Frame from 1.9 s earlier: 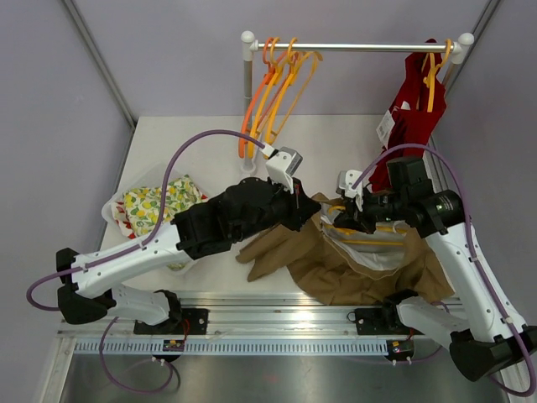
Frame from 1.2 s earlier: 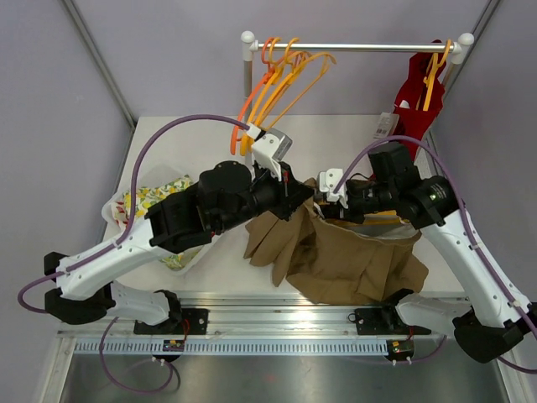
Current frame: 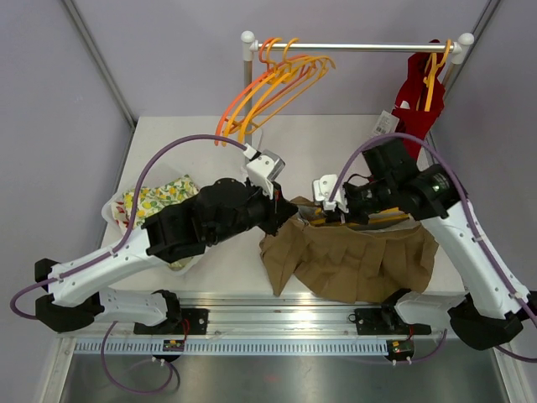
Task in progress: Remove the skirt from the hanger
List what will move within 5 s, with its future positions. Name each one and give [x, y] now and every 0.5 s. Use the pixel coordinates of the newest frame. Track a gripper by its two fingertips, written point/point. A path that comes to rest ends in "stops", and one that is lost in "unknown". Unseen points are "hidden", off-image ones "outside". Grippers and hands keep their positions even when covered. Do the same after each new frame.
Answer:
brown skirt: [349, 254] [340, 257] [346, 252] [349, 248] [338, 250] [330, 253] [333, 259] [333, 260] [324, 258] [315, 255] [310, 254]
yellow hanger: [357, 216] [344, 225] [354, 214] [362, 204] [358, 206] [354, 208] [350, 213] [346, 219] [361, 201] [377, 183] [377, 148]
red skirt with tag: [415, 113] [411, 118] [413, 115] [415, 113] [415, 113] [415, 113] [414, 114] [413, 116] [404, 129] [395, 143] [389, 153]
robot's left gripper: [296, 206]/[296, 206] [297, 207]/[297, 207] [294, 204]/[295, 204] [289, 211]/[290, 212] [280, 210]/[280, 210] [287, 201]/[287, 201] [298, 216]/[298, 216] [302, 222]/[302, 222] [267, 196]/[267, 196] [251, 199]/[262, 206] [231, 192]/[255, 214]
robot's right gripper: [326, 218]/[326, 217] [316, 236]/[316, 235] [319, 211]/[319, 210] [336, 197]/[336, 196] [334, 202]/[334, 201] [314, 217]/[314, 216] [316, 212]/[316, 211] [316, 223]/[316, 222] [352, 192]/[352, 191] [365, 175]/[365, 174] [357, 105]/[358, 104]

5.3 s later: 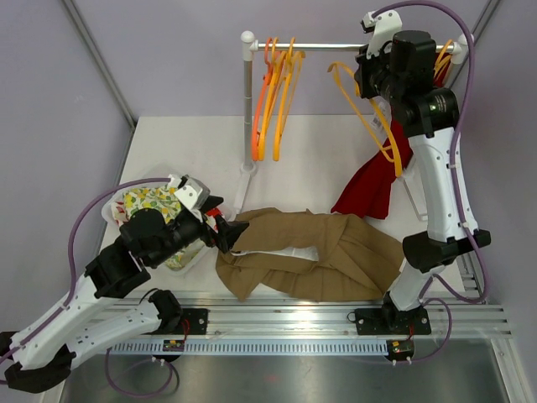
brown skirt: [310, 254] [310, 254] [310, 254] [310, 254] [310, 254] [310, 254] [315, 255] [306, 252] [225, 217] [177, 177] [176, 201]
yellow hanger: [369, 113] [367, 95] [363, 99] [357, 101] [353, 97] [352, 92] [351, 93] [352, 94] [352, 97] [356, 98] [359, 98]
red skirt with tag: [388, 158] [388, 158] [388, 158] [389, 158] [391, 155] [395, 146] [396, 143] [396, 145] stops
robot's left gripper: [225, 200]/[249, 222] [226, 203]/[250, 224] [228, 204]/[251, 225] [229, 204]/[253, 225] [250, 217]/[270, 240] [286, 239]/[293, 271] [305, 245]/[315, 262] [303, 245]/[304, 245] [187, 157]/[187, 157] [118, 129]/[118, 129] [146, 175]/[147, 175]
robot's right gripper: [358, 75]/[359, 75] [361, 54]/[361, 53] [357, 61]/[358, 61] [349, 73]/[366, 68] [346, 86]/[380, 66] [349, 193]/[364, 159] [355, 211]/[371, 181] [360, 208]/[378, 180] [365, 200]/[386, 177] stops

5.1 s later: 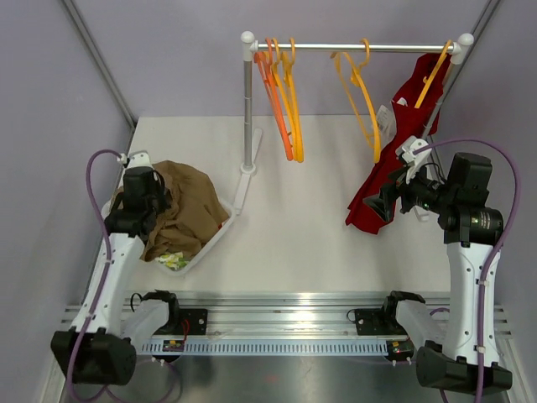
red skirt with tag: [398, 149] [398, 149] [398, 149] [398, 149] [403, 148] [409, 146] [409, 145] [399, 145] [401, 148] [401, 172] [396, 216]
yellow hanger: [432, 74] [432, 74] [432, 74] [432, 74] [433, 76] [430, 78] [423, 80] [417, 82] [414, 87] [406, 113] [380, 179]
robot's left gripper: [158, 199]/[158, 198] [178, 217]/[186, 211] [143, 201]/[172, 189] [144, 203]/[174, 196] [150, 205]/[180, 199] [163, 201]/[191, 200] [184, 197]/[206, 202] [196, 197]/[214, 201] [201, 198]/[219, 203] [216, 202]/[234, 208] [252, 218]/[270, 226]
robot's right gripper: [365, 199]/[387, 176] [367, 197]/[390, 174] [400, 121]/[437, 115] [417, 87]/[439, 93] [425, 89]/[435, 91] [432, 91]/[435, 91] [423, 92]/[425, 91] [416, 93]/[419, 93] [418, 89]/[421, 89] [414, 119]/[416, 119] [393, 202]/[395, 200]

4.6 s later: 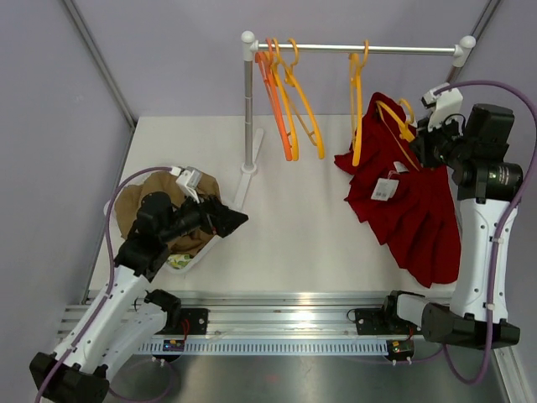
red skirt with tag: [406, 193] [392, 226] [381, 241] [375, 243] [361, 243] [344, 243] [336, 239] [331, 235] [327, 231] stops
yellow hanger: [403, 134] [370, 197] [352, 229] [342, 234] [345, 227] [349, 218] [360, 214] [383, 212] [405, 204] [418, 127] [413, 101]
robot's left gripper: [228, 208]/[247, 215] [266, 228]/[285, 234] [292, 232]/[309, 234] [297, 229]/[297, 229] [311, 221]/[311, 221] [296, 216]/[296, 216] [258, 205]/[258, 205] [245, 199]/[246, 199] [233, 197]/[259, 212] [218, 200]/[244, 217] [220, 204]/[245, 219]
robot's right gripper: [411, 144]/[414, 143] [383, 219]/[384, 217] [366, 236]/[367, 234] [358, 239]/[359, 237] [338, 227]/[338, 225] [340, 214]/[341, 211] [373, 220]/[374, 218] [384, 206]/[386, 204] [400, 195]/[402, 194] [420, 110]/[423, 109] [414, 85]/[416, 85]

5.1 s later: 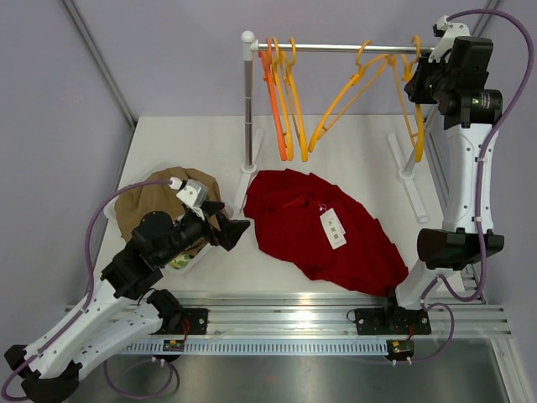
yellow hanger: [349, 94] [358, 97] [342, 97] [343, 99] [354, 100] [341, 99] [338, 98] [347, 99] [348, 99] [343, 98] [337, 95]
red skirt with tag: [327, 231] [327, 231] [327, 231] [327, 231] [325, 233] [269, 225] [178, 183] [164, 196] [171, 210] stops
yellow hanger: [410, 98] [378, 96] [372, 99] [356, 99] [373, 95] [355, 98] [355, 98] [364, 98] [364, 98] [360, 98] [358, 97]
robot's left gripper: [225, 205]/[249, 221] [248, 211]/[269, 229] [290, 230]/[306, 258] [317, 229]/[335, 251] [321, 246]/[321, 246] [254, 189]/[255, 190] [151, 139]/[152, 139] [140, 151]/[141, 151] [180, 204]/[181, 204] [154, 193]/[184, 184] [144, 189]/[178, 186]
robot's right gripper: [407, 87]/[410, 87] [373, 88]/[376, 88] [378, 132]/[411, 117] [376, 185]/[404, 171] [374, 191]/[401, 179] [376, 188]/[404, 180] [375, 190]/[403, 183] [374, 193]/[402, 186] [373, 195]/[399, 187] [374, 196]/[401, 186] [395, 180]/[428, 179]

